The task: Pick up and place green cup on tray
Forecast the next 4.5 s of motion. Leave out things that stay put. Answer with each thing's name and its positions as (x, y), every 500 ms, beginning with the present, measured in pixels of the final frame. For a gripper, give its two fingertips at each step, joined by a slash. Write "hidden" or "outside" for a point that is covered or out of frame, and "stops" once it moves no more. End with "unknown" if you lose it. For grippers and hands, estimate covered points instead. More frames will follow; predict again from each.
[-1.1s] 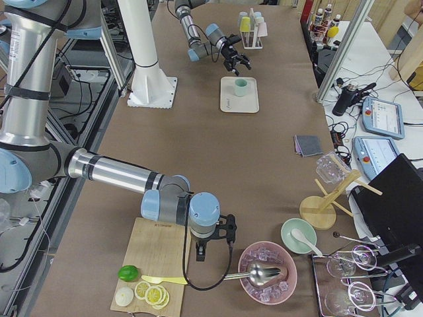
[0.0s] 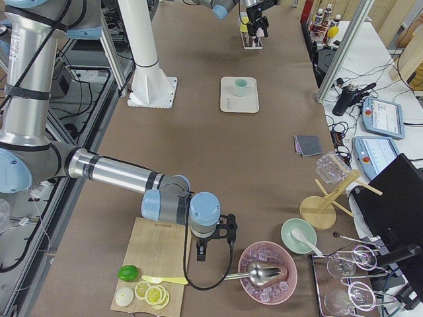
robot's left gripper: (267, 40)/(257, 46) (256, 34)/(250, 38) (258, 12)/(254, 18) outside/(253, 2) outside outside stops
robot's right gripper: (202, 229)/(201, 254) (202, 229)/(201, 254) (202, 229)/(201, 254) (202, 229)/(201, 254) (205, 226)/(204, 250) (210, 214)/(207, 238) (211, 211)/(208, 234) stops

